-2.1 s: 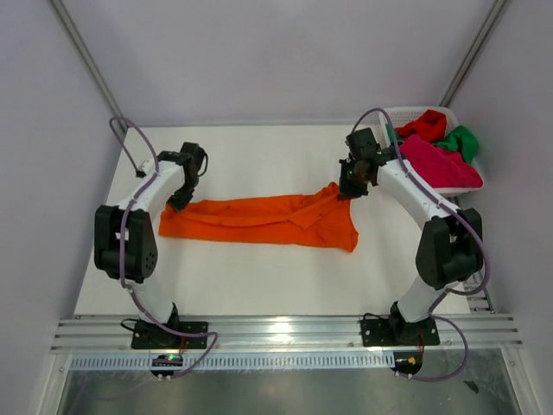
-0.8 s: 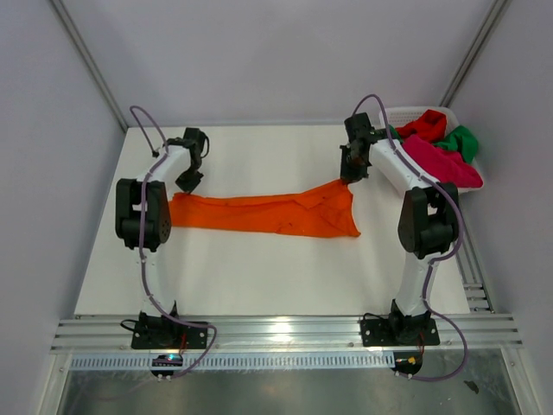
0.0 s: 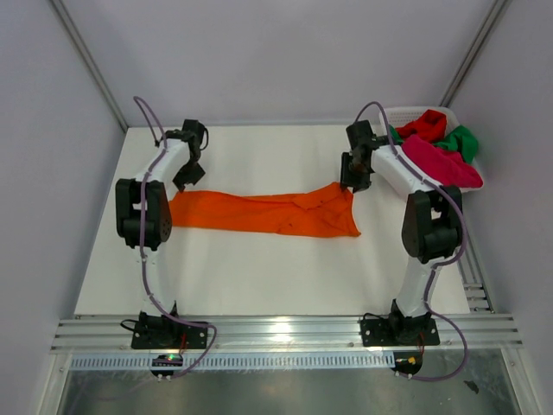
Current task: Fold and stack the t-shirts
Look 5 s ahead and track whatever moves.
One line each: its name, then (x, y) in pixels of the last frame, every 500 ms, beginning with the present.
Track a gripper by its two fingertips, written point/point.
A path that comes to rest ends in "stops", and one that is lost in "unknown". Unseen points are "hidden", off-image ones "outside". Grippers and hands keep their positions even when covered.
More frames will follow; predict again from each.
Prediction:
orange t-shirt: (270, 212) (270, 212) (270, 212) (270, 212) (270, 214) (280, 219) (287, 218) stops
robot's left gripper: (181, 191)/(193, 184) (180, 194)/(191, 187) (183, 201)/(194, 195) (190, 211)/(201, 205) (187, 206)/(198, 200) (185, 202)/(196, 196) (181, 199)/(193, 193) (178, 197)/(190, 190) (180, 196)/(192, 190) (182, 196)/(194, 190) (178, 192)/(191, 185)
robot's right gripper: (343, 190)/(352, 191) (324, 194)/(334, 194) (299, 205)/(308, 205) (298, 216)/(307, 216) (309, 232)/(318, 232) (324, 239)/(334, 239) (322, 206)/(332, 206) (324, 193)/(333, 193) (337, 205)/(347, 206) (341, 226)/(351, 228) (336, 205)/(345, 207)

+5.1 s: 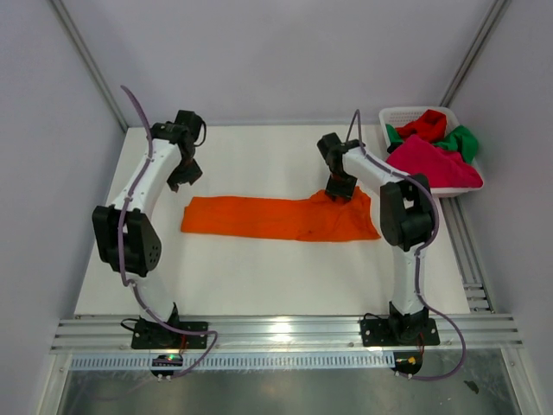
orange t-shirt: (289, 217) (288, 218) (288, 219) (288, 219) (288, 219) (280, 206) (273, 193) (268, 190) (263, 189) stops
robot's left gripper: (177, 189)/(190, 183) (173, 186)/(186, 179) (180, 188)/(193, 181) (181, 187)/(193, 181) (180, 186)/(193, 179) (178, 182)/(190, 175) (177, 193)/(190, 185) (183, 211)/(196, 203) (202, 209)/(214, 201) (187, 183)/(200, 174) (138, 166)/(152, 154)
robot's right gripper: (336, 201)/(345, 203) (345, 204)/(355, 206) (344, 191)/(354, 193) (344, 220)/(354, 222) (337, 224)/(347, 226) (329, 201)/(338, 203) (322, 172)/(331, 174) (304, 158)/(312, 161) (292, 146)/(298, 149) (242, 157)/(249, 156) (224, 225)/(231, 223)

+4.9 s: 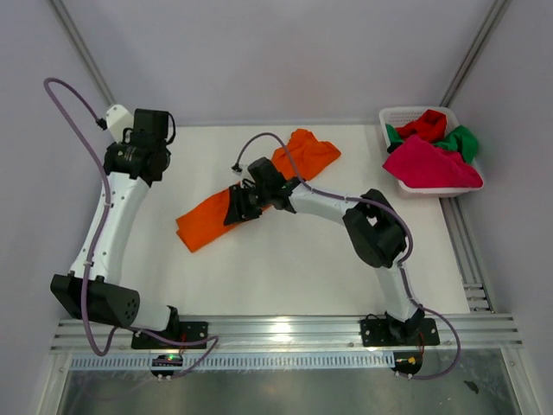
orange t-shirt: (260, 188) (260, 188) (260, 188) (263, 190) (269, 195) (279, 206) (283, 210) (283, 210) (284, 211) (287, 215) (293, 221)
robot's left gripper: (138, 165)/(152, 153) (141, 186)/(157, 173) (130, 195)/(146, 180) (124, 198)/(141, 182) (123, 192)/(143, 175) (133, 180)/(153, 165) (140, 175)/(160, 161) stops
robot's right gripper: (225, 224)/(232, 223) (209, 230)/(216, 228) (197, 214)/(203, 212) (203, 224)/(211, 222) (227, 243)/(235, 240) (261, 265)/(269, 262) (286, 274)/(294, 271) (261, 252)/(269, 249) (264, 260)/(273, 258) (273, 266)/(281, 264) (290, 277)/(299, 274)

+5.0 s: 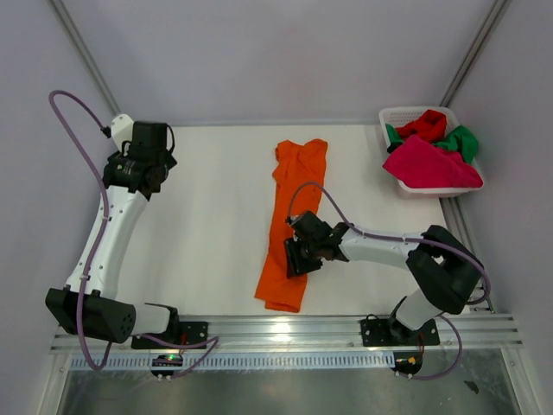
orange t-shirt: (293, 221) (297, 225) (301, 228) stops
robot's left gripper: (140, 175)/(160, 160) (141, 175)/(161, 161) (145, 182)/(164, 167) (149, 183)/(169, 169) (158, 195)/(175, 180) (146, 207)/(164, 190) (143, 209)/(162, 192) (178, 254)/(194, 240) (200, 276)/(214, 261) (208, 275)/(221, 260) (243, 289)/(257, 277)
robot's right gripper: (289, 276)/(298, 273) (304, 284)/(314, 281) (287, 255)/(302, 252) (309, 283)/(324, 286) (314, 300)/(328, 303) (313, 309)/(326, 312) (311, 308)/(320, 310) (319, 312)/(319, 312) (319, 312)/(319, 312) (315, 303)/(315, 303) (316, 304)/(316, 304)

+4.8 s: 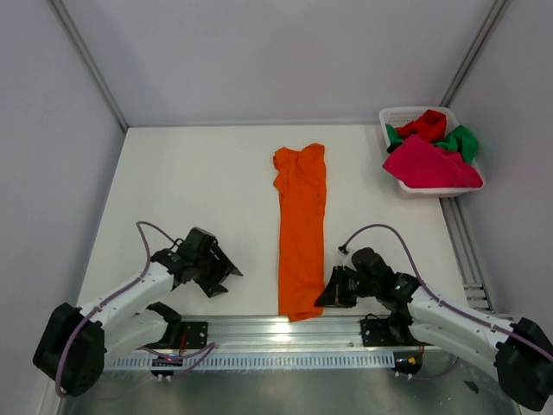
orange t-shirt: (302, 228) (302, 228) (302, 228) (303, 228) (303, 227) (303, 221) (302, 212) (302, 201) stops
robot's left gripper: (227, 288)/(241, 274) (265, 288)/(281, 278) (274, 301)/(291, 293) (291, 305)/(308, 297) (297, 303)/(297, 303) (300, 293)/(300, 293) (298, 264)/(298, 264) (290, 232)/(290, 232) (301, 210)/(301, 210) (296, 206)/(296, 206) (292, 208)/(292, 208)
robot's right gripper: (315, 304)/(316, 304) (316, 304)/(317, 304) (318, 305)/(319, 306) (321, 308)/(322, 309) (321, 308)/(322, 309) (318, 294)/(318, 295) (311, 278)/(312, 278) (317, 243)/(318, 243) (324, 223)/(325, 223) stops

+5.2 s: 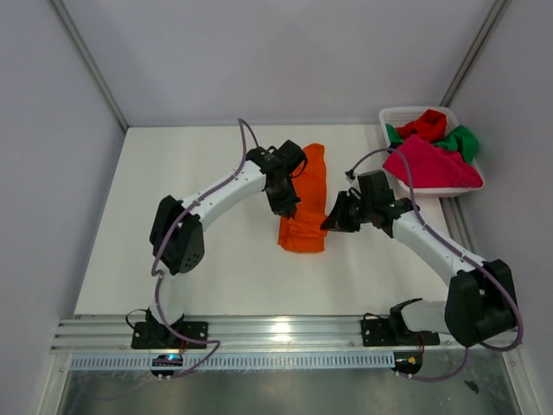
robot's left gripper: (292, 216)/(292, 216) (296, 225)/(296, 225) (294, 230)/(294, 230) (287, 216)/(287, 216) (282, 211)/(290, 209) (280, 206)/(289, 205) (277, 172)/(288, 170) (271, 168)/(282, 167) (267, 173)/(279, 171) stops
robot's right gripper: (323, 227)/(324, 227) (329, 239)/(330, 239) (324, 243)/(324, 244) (316, 226)/(317, 226) (316, 215)/(323, 216) (319, 219)/(326, 221) (316, 215)/(323, 217) (306, 235)/(313, 235) (301, 234)/(308, 234) (296, 222)/(303, 222) (300, 231)/(307, 230)

